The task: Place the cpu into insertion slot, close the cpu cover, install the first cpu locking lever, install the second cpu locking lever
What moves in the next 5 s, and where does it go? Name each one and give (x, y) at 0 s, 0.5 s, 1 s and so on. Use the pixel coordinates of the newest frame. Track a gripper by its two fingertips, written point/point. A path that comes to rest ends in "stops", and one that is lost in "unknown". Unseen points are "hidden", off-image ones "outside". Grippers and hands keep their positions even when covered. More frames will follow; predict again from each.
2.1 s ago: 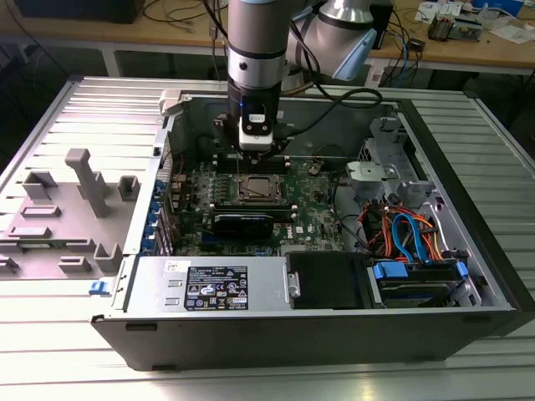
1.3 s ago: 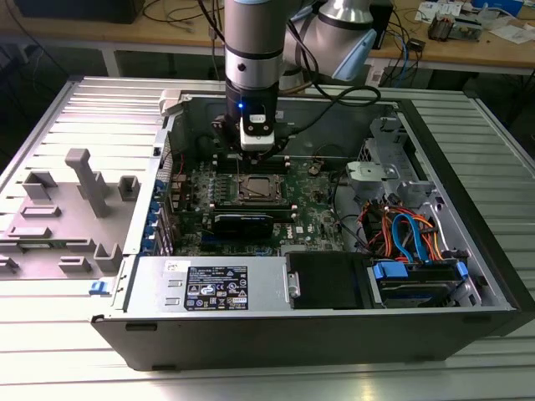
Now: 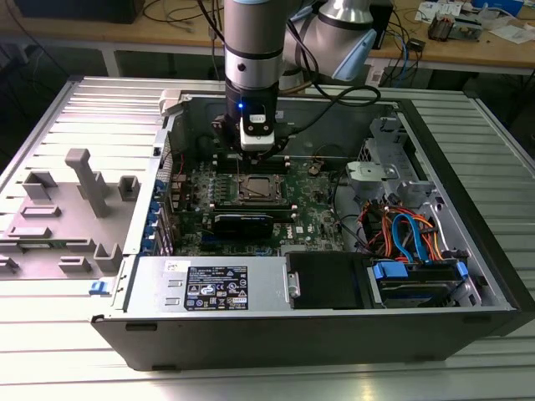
gripper: (248, 171)/(248, 170) (250, 171)/(250, 171) (250, 172)/(250, 171) (250, 172)/(250, 172) (250, 172)/(249, 172) (246, 172)/(246, 172) (241, 172)/(241, 172) stops

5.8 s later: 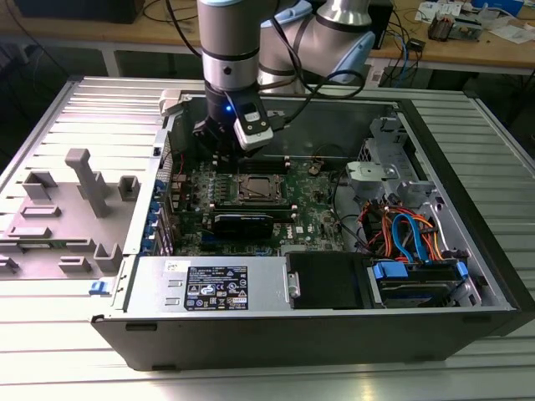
thin metal cpu locking lever: (237, 163) (237, 163) (237, 163) (237, 163) (237, 163) (237, 163) (237, 163) (238, 163) (240, 163) (248, 165) (254, 167)
gripper: (234, 170)/(234, 170) (233, 169)/(233, 169) (232, 167)/(231, 167) (231, 165)/(230, 165) (231, 161)/(230, 161) (230, 159)/(230, 159) (230, 157)/(230, 157) (231, 155)/(231, 156) (233, 156)/(233, 156) (238, 156)/(238, 156) (240, 157)/(240, 157)

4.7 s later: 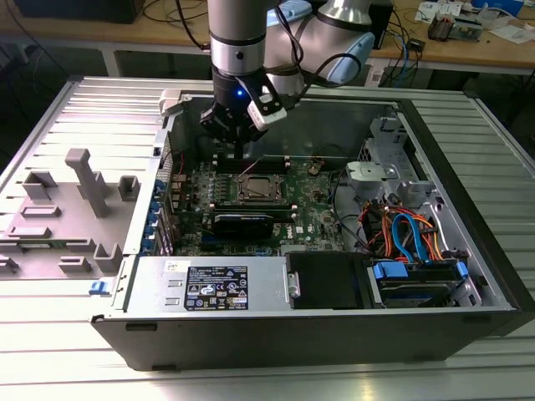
gripper: (239, 157)/(239, 157) (241, 158)/(240, 158) (242, 161)/(241, 161) (242, 162)/(241, 162) (242, 162)/(241, 162) (242, 162)/(241, 162) (243, 162)/(243, 162) (245, 163)/(245, 163) (250, 164)/(250, 164) (254, 163)/(254, 163) (257, 164)/(257, 164)

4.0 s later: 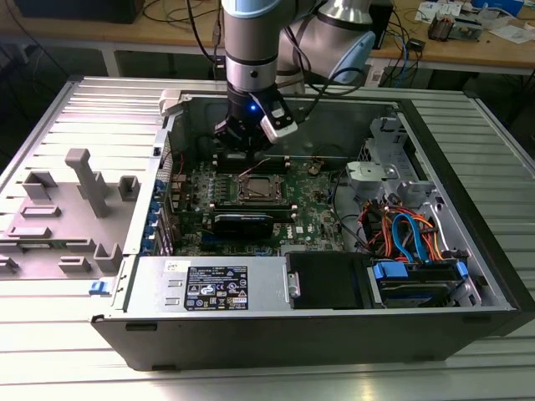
gripper: (250, 164)/(250, 164) (254, 163)/(254, 163) (257, 164)/(257, 164) (261, 164)/(261, 164) (263, 165)/(263, 165) (265, 166)/(265, 166) (267, 167)/(267, 167) stops

